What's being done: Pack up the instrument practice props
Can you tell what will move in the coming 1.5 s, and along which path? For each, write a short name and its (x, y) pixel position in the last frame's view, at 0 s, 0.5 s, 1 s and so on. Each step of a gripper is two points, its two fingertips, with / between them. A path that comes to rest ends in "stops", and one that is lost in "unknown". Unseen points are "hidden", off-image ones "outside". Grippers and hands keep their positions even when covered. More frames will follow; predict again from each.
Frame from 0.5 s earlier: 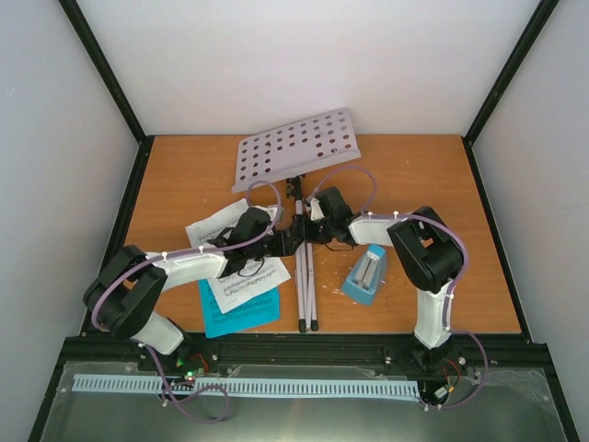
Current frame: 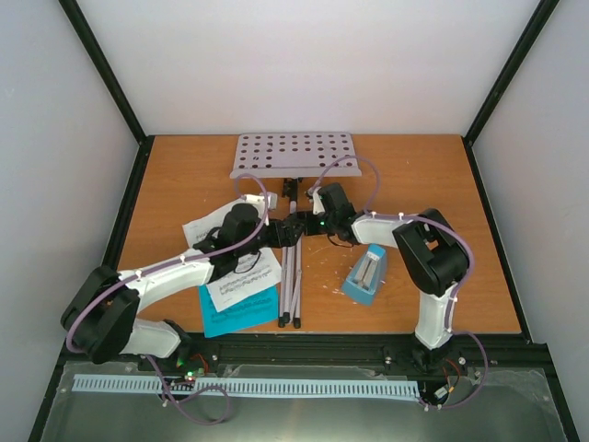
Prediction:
robot's left gripper: (282, 223)/(306, 224) (241, 174)/(270, 175) (124, 209)/(148, 190) (148, 211)/(177, 201)
robot's right gripper: (286, 224)/(310, 222) (326, 180)/(354, 178) (419, 190)/(449, 198) (413, 208)/(444, 212)

